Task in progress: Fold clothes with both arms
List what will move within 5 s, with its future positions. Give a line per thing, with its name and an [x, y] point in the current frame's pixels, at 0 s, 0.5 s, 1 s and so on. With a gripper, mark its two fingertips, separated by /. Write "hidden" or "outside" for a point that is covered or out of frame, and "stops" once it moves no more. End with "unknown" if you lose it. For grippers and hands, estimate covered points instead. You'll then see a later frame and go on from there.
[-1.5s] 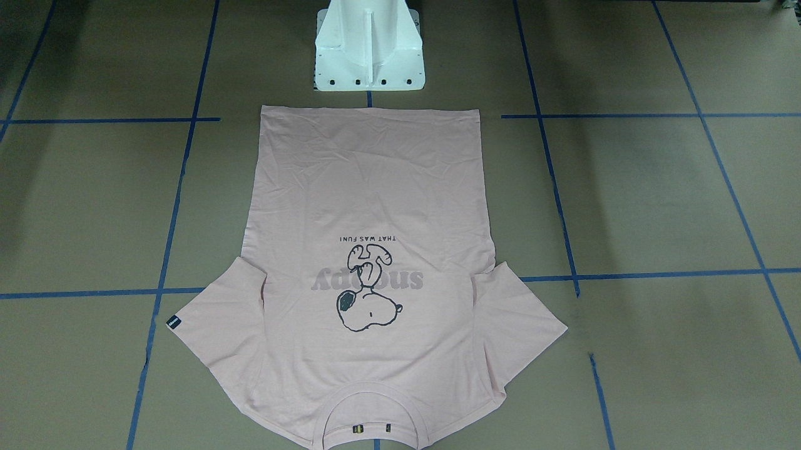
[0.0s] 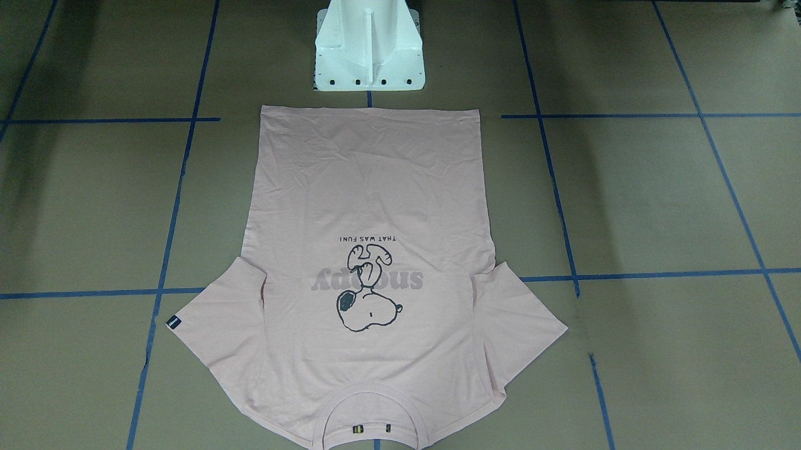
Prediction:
robot's right gripper: outside outside [117, 312]/[59, 324] [180, 325]/[136, 331] [193, 319]/[153, 326] [194, 321]/[158, 326] [191, 326]/[160, 330] [190, 325]/[161, 329] [184, 328]/[172, 329] [187, 327]/[187, 327] [250, 322]/[250, 322]

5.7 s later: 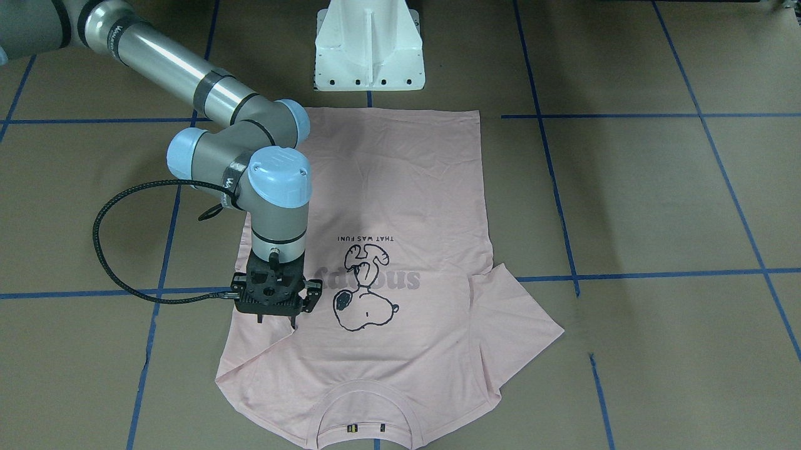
robot's left gripper: outside outside/[792, 240] [711, 298]/[671, 284] [604, 331]/[577, 326] [582, 340]/[561, 337] [573, 343]/[554, 340] [563, 339]/[549, 337] [562, 337]/[549, 335] [563, 336]/[550, 334] [557, 335]/[556, 335] [545, 330]/[544, 330]
robot's right gripper: [289, 325]/[266, 323] [306, 321]/[252, 325] [196, 318]/[133, 334] [114, 308]/[48, 328] [108, 304]/[42, 324] stops

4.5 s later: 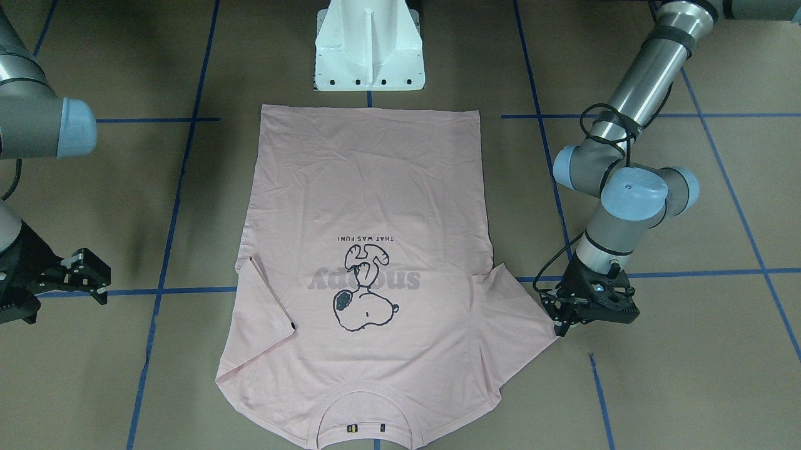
robot's left gripper: [557, 335]/[556, 335] [545, 330]/[545, 330] [479, 308]/[479, 308] [429, 321]/[429, 321] [441, 311]/[418, 310] [475, 251]/[428, 242] [490, 172]/[448, 160] [477, 128]/[442, 121] [479, 119]/[457, 118] [484, 118]/[462, 117] [475, 118]/[470, 118]
robot's right gripper: [104, 304]/[38, 322] [104, 303]/[37, 321] [103, 301]/[37, 319] [104, 300]/[38, 318] [112, 294]/[47, 312] [188, 242]/[131, 253] [269, 150]/[224, 155] [290, 107]/[250, 109] [292, 101]/[253, 103] stops

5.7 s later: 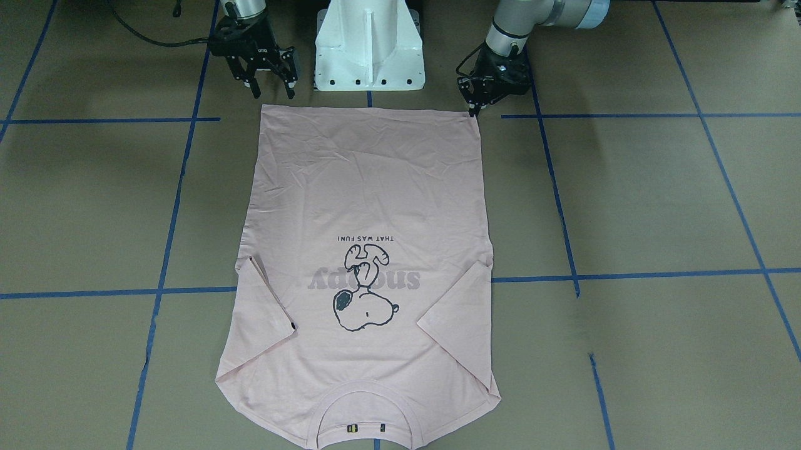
pink Snoopy T-shirt: [365, 280] [365, 280] [365, 280] [365, 280] [365, 280] [368, 252] [371, 222] [376, 190] [381, 183] [386, 219] [388, 231]
robot's left gripper: [472, 117]/[471, 117] [470, 116]/[469, 116] [468, 115]/[468, 115] [467, 115]/[467, 115] [467, 115]/[466, 115] [466, 114]/[465, 113] [453, 67]/[452, 67] outside [457, 37]/[456, 36] [483, 121]/[481, 121] [506, 176]/[505, 176]
robot's right gripper: [293, 99]/[257, 99] [280, 109]/[261, 106] [276, 116]/[256, 112] [275, 117]/[255, 113] [274, 116]/[258, 113] [268, 113]/[268, 113] [266, 95]/[265, 95] [244, 29]/[243, 29] [258, 49]/[257, 49] [275, 117]/[274, 116] [273, 187]/[272, 187]

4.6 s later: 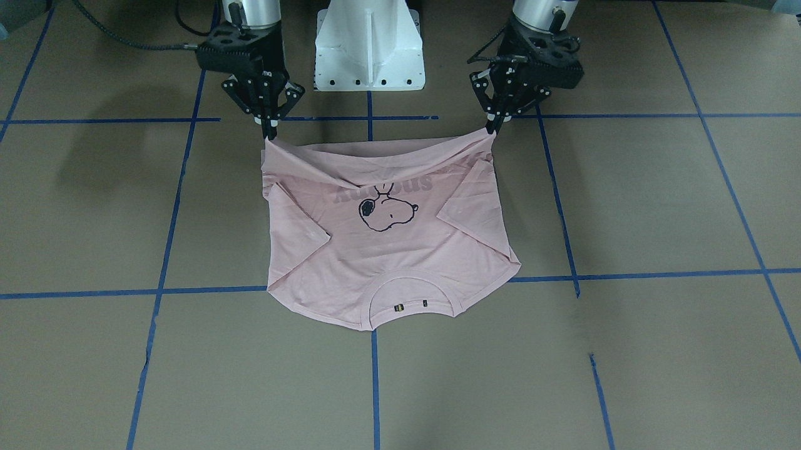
pink Snoopy T-shirt: [387, 228] [389, 232] [390, 237] [390, 243] [390, 243] [390, 243] [390, 243] [392, 242] [399, 242] [418, 253] [463, 292]
robot's left gripper: [490, 133]/[488, 133] [510, 196]/[509, 196] [546, 282]/[539, 282] [574, 283]/[533, 278] [566, 236]/[519, 228] [520, 181]/[487, 178] [507, 173]/[480, 171] [496, 167]/[477, 166] [491, 167]/[490, 167] [536, 196]/[536, 196] [597, 310]/[596, 310]
robot's right gripper: [274, 133]/[273, 133] [273, 205]/[272, 205] [263, 301]/[261, 300] [268, 327]/[234, 322] [272, 294]/[222, 293] [268, 282]/[218, 283] stops

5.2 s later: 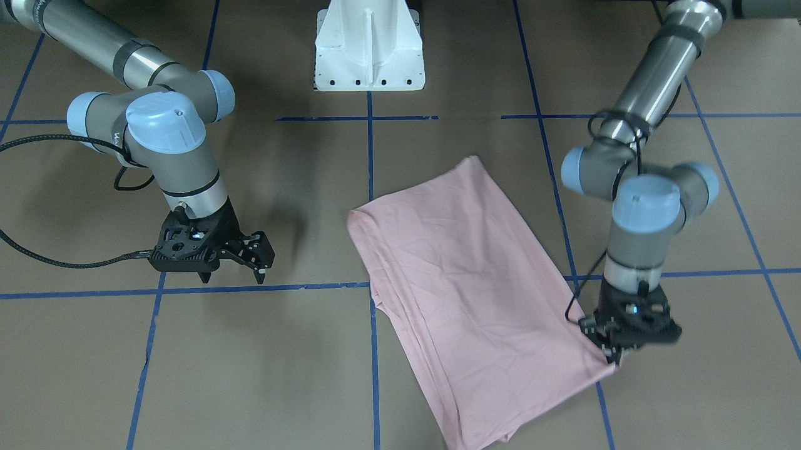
pink Snoopy T-shirt: [478, 305] [491, 314] [499, 320] [499, 320] [499, 320] [499, 320] [499, 320] [495, 319] [491, 318] [430, 287] [392, 267]
robot's left gripper: [610, 359]/[609, 359] [631, 414]/[621, 414] [664, 394]/[612, 386] [670, 387]/[613, 378] [671, 384]/[615, 376] [672, 382]/[616, 375] [672, 382]/[616, 375] [672, 382]/[616, 375] [671, 382]/[615, 374] [668, 382]/[612, 374] [663, 382]/[607, 373]
robot's right gripper: [262, 282]/[212, 282] [269, 280]/[219, 280] [330, 278]/[283, 277] [407, 285]/[370, 280] [415, 285]/[392, 281] [409, 287]/[391, 285] [405, 287]/[390, 285] [399, 286]/[398, 286] [391, 273]/[391, 273] [327, 226]/[327, 226] [303, 197]/[301, 197]

